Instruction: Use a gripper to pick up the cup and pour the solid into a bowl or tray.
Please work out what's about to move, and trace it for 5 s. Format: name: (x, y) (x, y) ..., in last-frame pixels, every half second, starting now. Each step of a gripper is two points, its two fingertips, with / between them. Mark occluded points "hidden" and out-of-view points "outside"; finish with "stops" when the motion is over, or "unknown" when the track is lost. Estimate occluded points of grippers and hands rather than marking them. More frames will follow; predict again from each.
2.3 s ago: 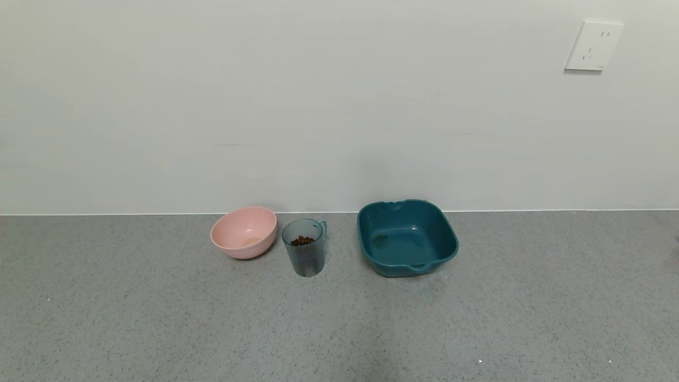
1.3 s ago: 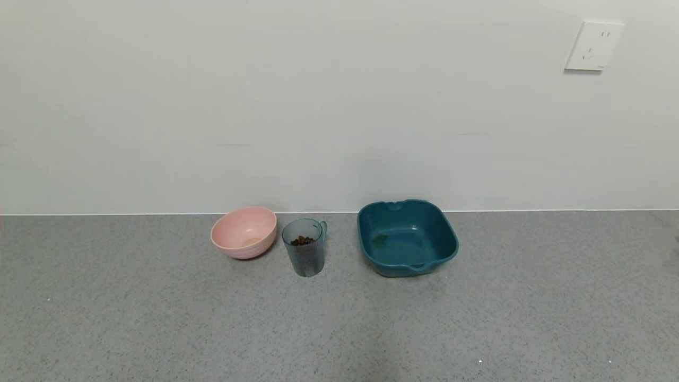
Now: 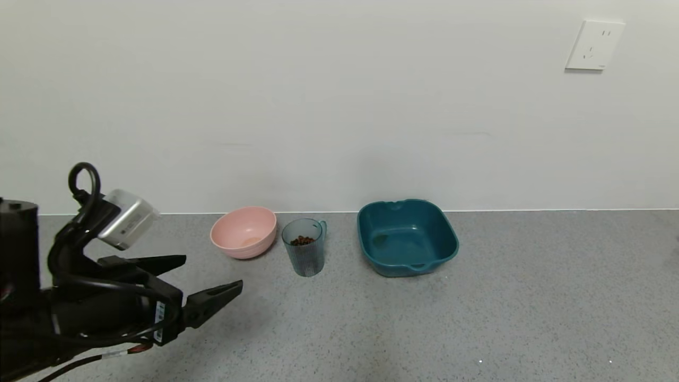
robot's left gripper: (179, 257)/(235, 280) (216, 261)/(269, 279) (249, 272)/(301, 279) (266, 263)/(314, 265) (275, 265)/(321, 266) (282, 262)/(325, 261) (282, 253)/(324, 252) (285, 250)/(325, 249) (285, 249)/(324, 248) stops

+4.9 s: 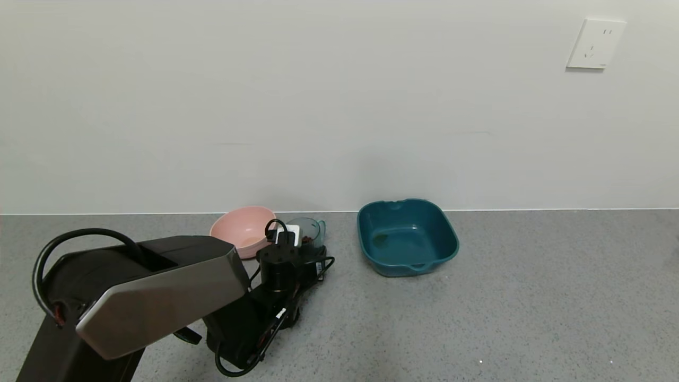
translucent blue cup with handle: (304, 247) (303, 244) (298, 233) (280, 213) (239, 200) (200, 188) (184, 194) (185, 199) (187, 201) (191, 203) (195, 203)
robot's left gripper: (289, 248)/(319, 248) (288, 247)/(319, 247) (281, 239)/(314, 240) (264, 217)/(300, 217) (225, 197)/(264, 196) (172, 195)/(213, 195) (151, 199)/(193, 204) (153, 199)/(193, 211) (155, 200)/(191, 217) (157, 203)/(189, 223) (165, 200)/(191, 225)

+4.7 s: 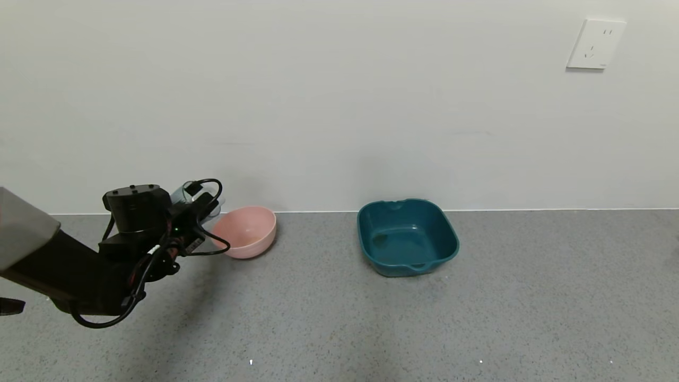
brown coffee beans: hidden hidden hidden (206, 214) (212, 217) (220, 221) (232, 229) (244, 237) stops
robot's left gripper: (162, 201)/(191, 224) (164, 194)/(187, 221) (169, 193)/(187, 221) (172, 193)/(186, 221) (173, 191)/(186, 220) (174, 190)/(185, 219) stops

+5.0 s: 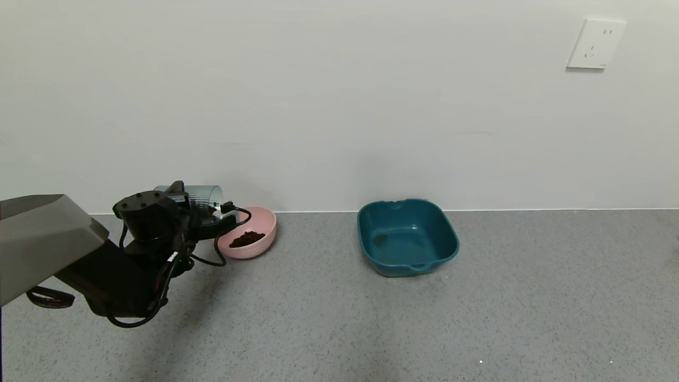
translucent blue cup with handle: (197, 203) (198, 203) (198, 204) (198, 206) (197, 208) (196, 210) (210, 206) (237, 197) (266, 192) (296, 210) (307, 219)
robot's left gripper: (177, 186)/(185, 214) (178, 186)/(185, 215) (178, 186)/(186, 215) (175, 190)/(186, 218) (168, 199)/(184, 229) (160, 197)/(185, 227) (163, 204)/(197, 228) (206, 200)/(245, 214) (252, 192)/(291, 197) (283, 214)/(319, 215) (290, 223)/(326, 223)

